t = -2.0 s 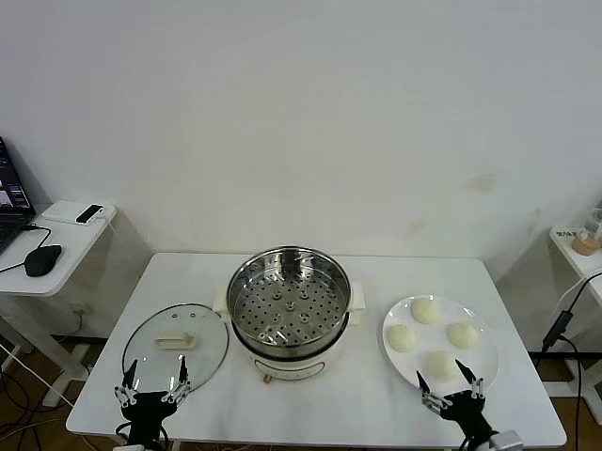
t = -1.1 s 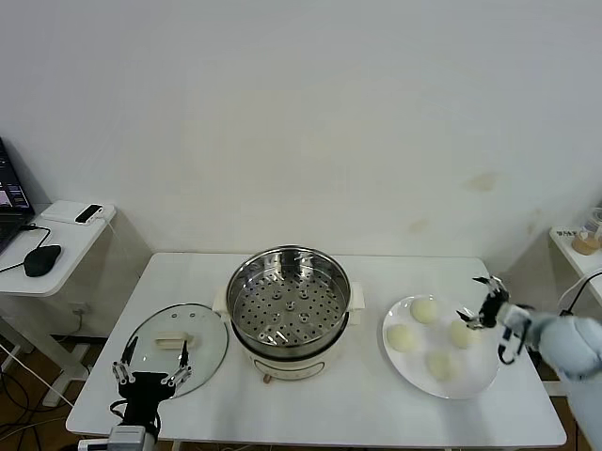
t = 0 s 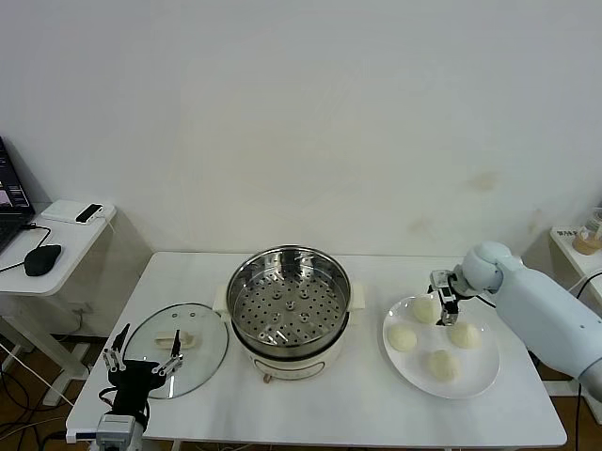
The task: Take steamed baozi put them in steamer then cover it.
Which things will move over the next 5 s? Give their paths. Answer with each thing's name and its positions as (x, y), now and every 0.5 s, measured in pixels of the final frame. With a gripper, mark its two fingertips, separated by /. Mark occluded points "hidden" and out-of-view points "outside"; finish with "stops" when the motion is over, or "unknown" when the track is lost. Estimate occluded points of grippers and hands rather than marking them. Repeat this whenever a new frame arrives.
white baozi: (425, 310) (424, 309) (424, 307) (420, 293) (391, 255) (344, 261) (298, 266) (281, 272) stops
robot's left gripper: (128, 326)/(176, 331) (133, 324)/(180, 331) (133, 323)/(181, 329) (139, 324)/(186, 331) (141, 336)/(187, 342) (144, 343)/(189, 348) (141, 342)/(187, 347) (140, 341)/(187, 345) (140, 340)/(187, 344) (140, 335)/(187, 340) (139, 326)/(187, 332)
robot's right gripper: (431, 295)/(437, 325) (427, 296)/(432, 325) (427, 301)/(430, 322) (425, 284)/(428, 306) (377, 228)/(382, 252) (296, 231)/(307, 255) (274, 256)/(291, 274) (276, 264)/(295, 278) (273, 259)/(301, 278) (304, 232)/(326, 260) (393, 258)/(407, 292)

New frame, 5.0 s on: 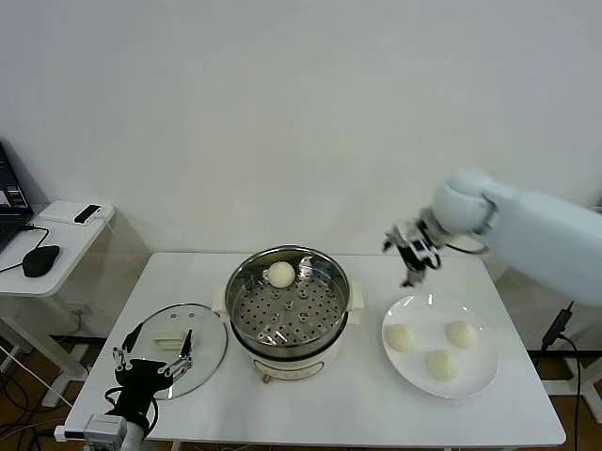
white baozi: (402, 337) (402, 337) (402, 337) (402, 336) (403, 333) (406, 288) (340, 250) (285, 277) (260, 292) (253, 299) (252, 300)
robot's left gripper: (139, 326)/(187, 332) (140, 328)/(187, 334) (137, 328)/(184, 334) (139, 328)/(185, 334) (139, 326)/(186, 332) (142, 323)/(189, 330) (139, 323)/(186, 329) (132, 320)/(179, 326) (131, 319)/(179, 326) (129, 316)/(178, 322) (131, 313)/(180, 320)
robot's right gripper: (393, 258)/(407, 292) (419, 310)/(430, 344) (406, 321)/(414, 355) (401, 324)/(407, 352) (405, 322)/(410, 346) (405, 273)/(409, 298) (335, 239)/(338, 266) (281, 267)/(282, 294) (262, 283)/(263, 309) (262, 277)/(264, 311) (302, 252)/(310, 287)

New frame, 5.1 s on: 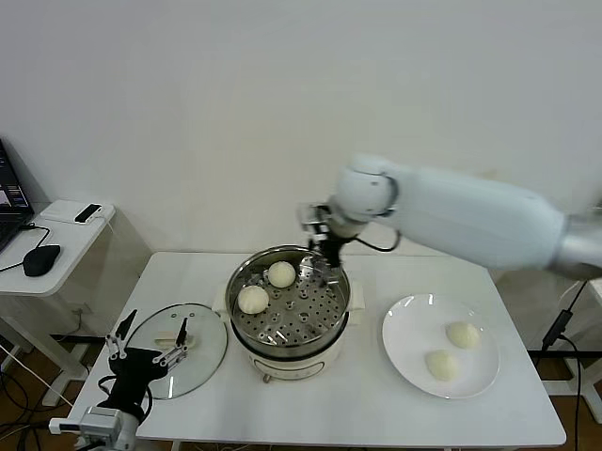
white baozi: (442, 365) (442, 365) (442, 365) (442, 365) (440, 364) (440, 358) (428, 317) (374, 266) (310, 270) (283, 306) (281, 322)
robot's left gripper: (133, 313)/(182, 320) (143, 316)/(190, 325) (143, 321)/(189, 330) (141, 323)/(187, 332) (141, 323)/(188, 331) (142, 322)/(188, 331) (143, 321)/(189, 330) (138, 323)/(185, 332) (129, 322)/(177, 331) (122, 323)/(171, 330) (122, 322)/(171, 329)
robot's right gripper: (320, 252)/(329, 287) (408, 284)/(419, 320) (442, 333)/(453, 370) (444, 345)/(453, 381) (439, 346)/(446, 380) (440, 348)/(446, 374) (434, 305)/(439, 331) (371, 239)/(377, 266) (297, 259)/(310, 285) (274, 304)/(295, 324) (270, 318)/(295, 334)

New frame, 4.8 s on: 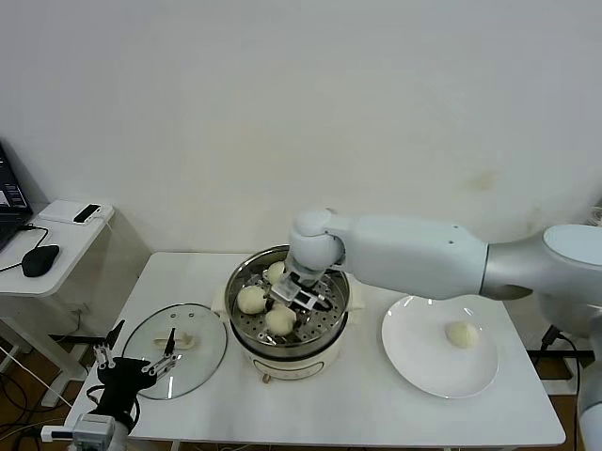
white baozi: (462, 335) (462, 335) (462, 335) (462, 335) (462, 335) (462, 335) (462, 335) (462, 335) (463, 335) (465, 328) (439, 294)
robot's left gripper: (121, 322)/(170, 330) (123, 322)/(172, 329) (124, 319)/(173, 326) (128, 316)/(177, 324) (135, 314)/(182, 323) stops
robot's right gripper: (270, 313)/(294, 330) (272, 319)/(300, 335) (276, 294)/(308, 316) (327, 248)/(346, 280) (415, 269)/(424, 304) (460, 298)/(465, 332) (470, 312)/(474, 345) (464, 317)/(468, 349) (464, 323)/(467, 350) (465, 321)/(469, 344) (442, 284)/(445, 307)

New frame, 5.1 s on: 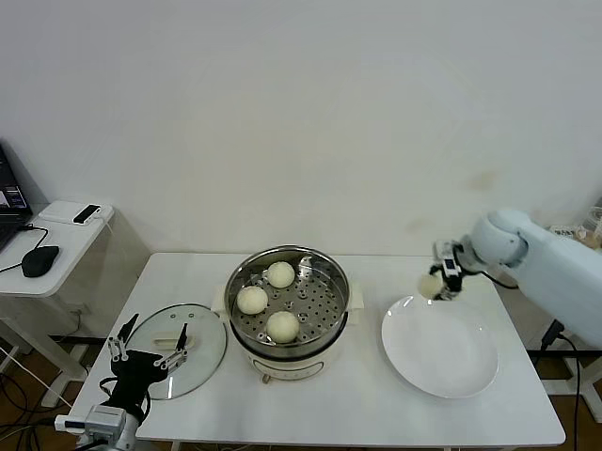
white baozi: (432, 286) (366, 259) (316, 273) (306, 290) (306, 295) stops
robot's left gripper: (135, 316)/(183, 325) (136, 315)/(183, 324) (136, 315)/(183, 324) (134, 313)/(181, 322) (134, 314)/(181, 322) (135, 313)/(182, 322) (136, 313)/(182, 321) (141, 315)/(186, 322) (141, 321)/(186, 329) (127, 334)/(162, 354) (162, 346)/(173, 368)
robot's right gripper: (431, 274)/(434, 298) (360, 246)/(364, 273) (319, 261)/(320, 287) (307, 278)/(309, 304) (308, 278)/(310, 308) (313, 267)/(314, 302) (311, 239)/(303, 275) (341, 217)/(317, 247) (422, 241)/(385, 258) (482, 294)/(441, 299) (492, 318)/(450, 321)

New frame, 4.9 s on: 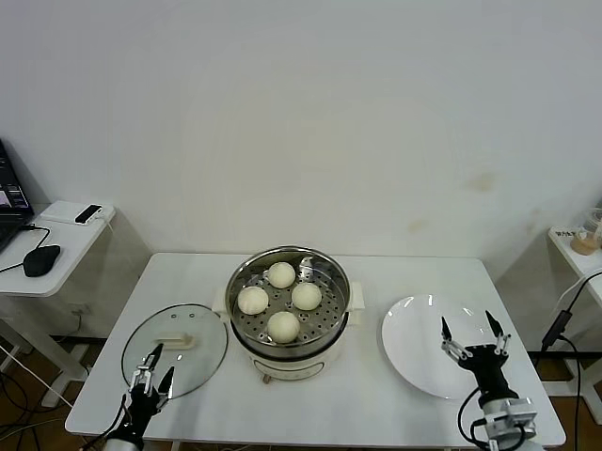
glass lid with cream handle: (175, 350) (175, 350) (175, 350) (175, 350) (173, 350) (167, 347) (150, 342) (128, 324) (164, 294) (223, 278) (252, 285)
robot's left gripper: (157, 345)/(170, 368) (163, 338)/(167, 359) (163, 324)/(167, 345) (166, 313)/(170, 334) (166, 313)/(170, 328) (166, 318)/(167, 321) (148, 314)/(149, 316) (113, 295)/(114, 297) (146, 260)/(147, 262) (216, 241)/(217, 244) (267, 246)/(267, 248)
robot's right gripper: (490, 314)/(448, 317) (495, 330)/(452, 332) (489, 339)/(446, 341) (483, 343)/(442, 346) (478, 342)/(437, 346) (474, 338)/(433, 342) (472, 333)/(430, 339) (468, 338)/(427, 344) (461, 339)/(420, 347) (445, 341)/(405, 350) (433, 345)/(394, 355)

